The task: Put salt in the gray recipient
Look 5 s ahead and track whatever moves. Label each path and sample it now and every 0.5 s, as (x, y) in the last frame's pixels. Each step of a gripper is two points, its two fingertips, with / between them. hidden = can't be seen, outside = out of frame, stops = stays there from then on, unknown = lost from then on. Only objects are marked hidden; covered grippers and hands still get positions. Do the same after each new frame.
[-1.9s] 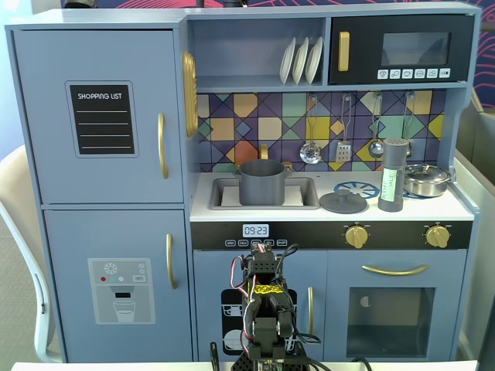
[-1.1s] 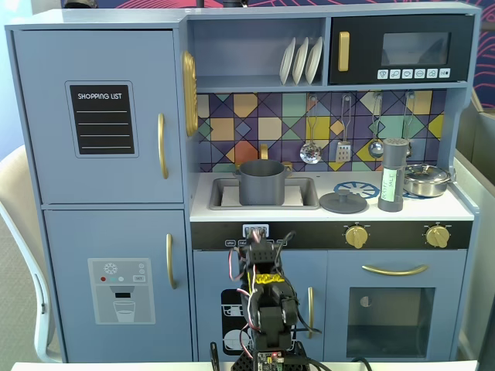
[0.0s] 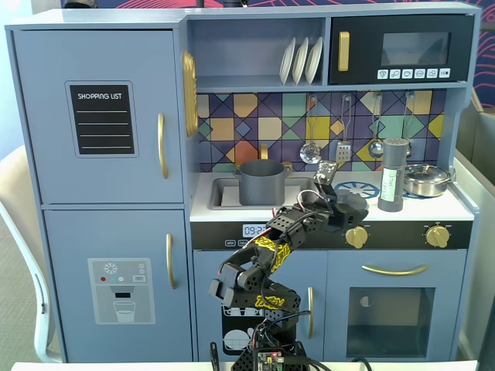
gray salt shaker with green label: (393, 175) (393, 175) (393, 175) (393, 175) (393, 175) (393, 175) (393, 174) (380, 161) (348, 130) (299, 116) (268, 115)
black robot gripper: (334, 196)/(367, 210) (347, 189)/(383, 198) (361, 185)/(397, 191) (374, 185)/(407, 190) (378, 183)/(409, 188) (380, 180)/(410, 184) (381, 178)/(410, 182) (369, 166)/(395, 170) (335, 135)/(360, 140) (284, 121)/(307, 130) (256, 115)/(271, 128)

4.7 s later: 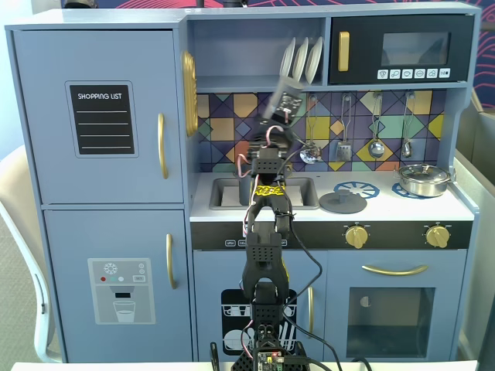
gray salt shaker with green label: (277, 113) (263, 116) (249, 120) (234, 124) (235, 125) (235, 126) (237, 128) (241, 130) (246, 132) (274, 121) (328, 112)
black robot gripper: (261, 117)/(284, 128) (252, 113)/(263, 128) (243, 110)/(242, 129) (234, 107)/(220, 129) (235, 108)/(220, 129) (236, 108)/(219, 128) (238, 110)/(220, 129) (242, 111)/(224, 132) (246, 113)/(229, 134) (264, 103)/(261, 130) (311, 107)/(328, 130)

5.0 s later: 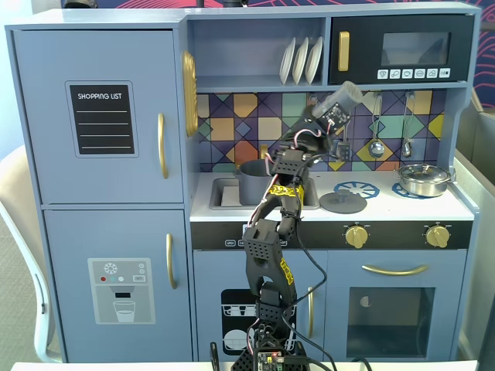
gray salt shaker with green label: (328, 112) (358, 134) (389, 156) (399, 172) (398, 176) stops
black robot gripper: (311, 107)/(328, 130) (344, 134)/(366, 149) (376, 162)/(404, 168) (387, 177)/(415, 182) (385, 181)/(412, 187) (384, 181)/(414, 188) (378, 180)/(410, 186) (339, 184)/(369, 189) (280, 211)/(299, 213) (261, 244)/(270, 244) (261, 263)/(265, 263)

